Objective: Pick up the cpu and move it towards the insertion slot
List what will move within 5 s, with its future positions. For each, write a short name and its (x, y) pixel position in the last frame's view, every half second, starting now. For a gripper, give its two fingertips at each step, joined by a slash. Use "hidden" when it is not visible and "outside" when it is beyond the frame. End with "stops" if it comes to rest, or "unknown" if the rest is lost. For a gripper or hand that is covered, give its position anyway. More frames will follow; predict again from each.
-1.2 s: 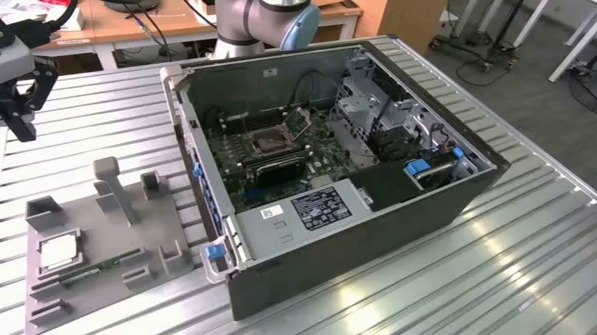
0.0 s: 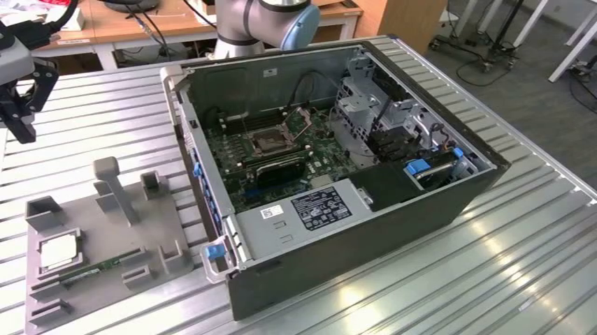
robot gripper: (24, 141)/(30, 140) (24, 143)/(30, 142) (24, 144)/(30, 143) (24, 145)/(30, 144) (25, 146)/(30, 145) (25, 147)/(31, 146) (27, 149)/(32, 148) (27, 150)/(33, 149) (28, 151)/(34, 150) stops

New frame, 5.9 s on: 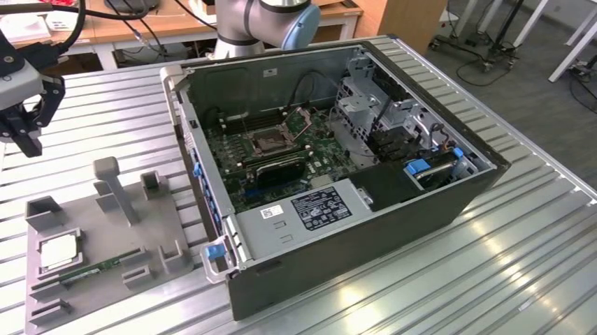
robot gripper: (31, 155)/(36, 154) (31, 156)/(36, 155) (31, 157)/(37, 156) (32, 157)/(37, 156) (32, 159)/(38, 158) (32, 160)/(38, 159) (33, 162)/(38, 161) (33, 166)/(38, 165) (33, 169)/(39, 169) (35, 174)/(41, 173) (38, 180)/(44, 179)

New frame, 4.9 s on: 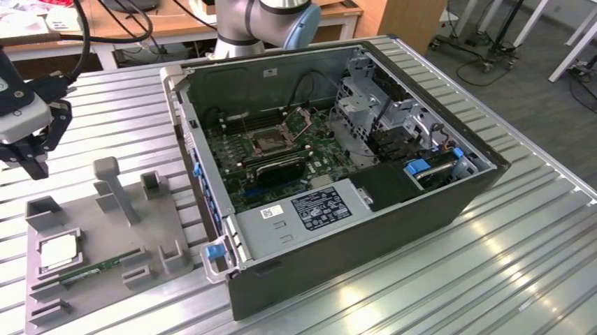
robot gripper: (37, 178)/(43, 177) (40, 185)/(46, 184) (42, 192)/(48, 190) (43, 197)/(48, 195) (41, 202)/(46, 200) (36, 207)/(42, 205) (35, 207)/(41, 205) (33, 208)/(39, 207) stops

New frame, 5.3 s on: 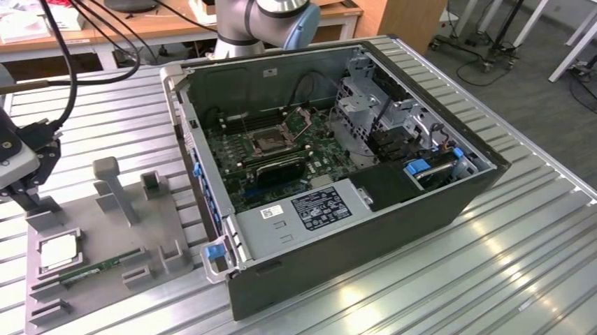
robot gripper: (29, 210)/(35, 208) (26, 211)/(31, 209) (23, 212)/(28, 210) (19, 212)/(25, 210) (16, 213)/(22, 211) (12, 214)/(18, 212) (9, 215)/(15, 213) (6, 216)/(12, 214) (2, 217)/(7, 215) (1, 218)/(3, 216) (0, 219)/(1, 217)

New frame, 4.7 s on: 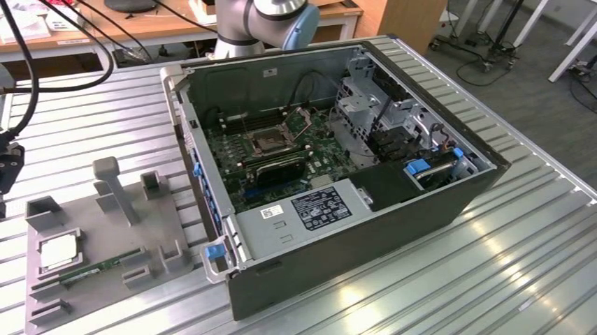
robot gripper: (0, 219)/(1, 217) (0, 219)/(2, 217) (3, 218)/(7, 216) (9, 218)/(15, 216) (13, 219)/(18, 217) (16, 220)/(21, 218) (19, 221)/(25, 219) (22, 223)/(27, 221) (24, 225)/(29, 223) (26, 227)/(31, 225) (28, 229)/(33, 228)

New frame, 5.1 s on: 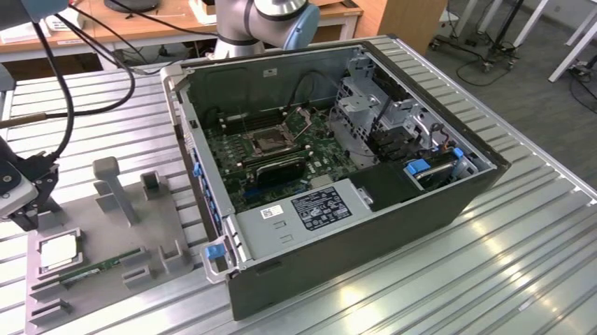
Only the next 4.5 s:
robot gripper: (28, 230)/(34, 228) (29, 234)/(35, 232) (32, 238)/(37, 236) (36, 242)/(42, 240) (40, 245)/(46, 244) (44, 248)/(49, 246) (45, 249)/(51, 247) (47, 251)/(53, 249) stops

